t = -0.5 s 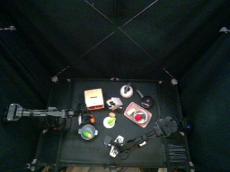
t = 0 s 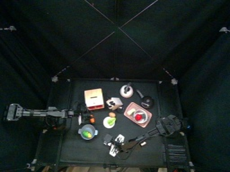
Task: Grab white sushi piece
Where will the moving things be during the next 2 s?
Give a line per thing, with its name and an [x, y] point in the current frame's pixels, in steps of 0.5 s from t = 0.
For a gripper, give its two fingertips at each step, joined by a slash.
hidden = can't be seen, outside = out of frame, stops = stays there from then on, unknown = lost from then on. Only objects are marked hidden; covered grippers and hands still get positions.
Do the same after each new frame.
right gripper: [113, 149]/[118, 139] [116, 148]/[124, 140] [117, 148]/[125, 141] [118, 147]/[126, 142] [118, 147]/[127, 143]

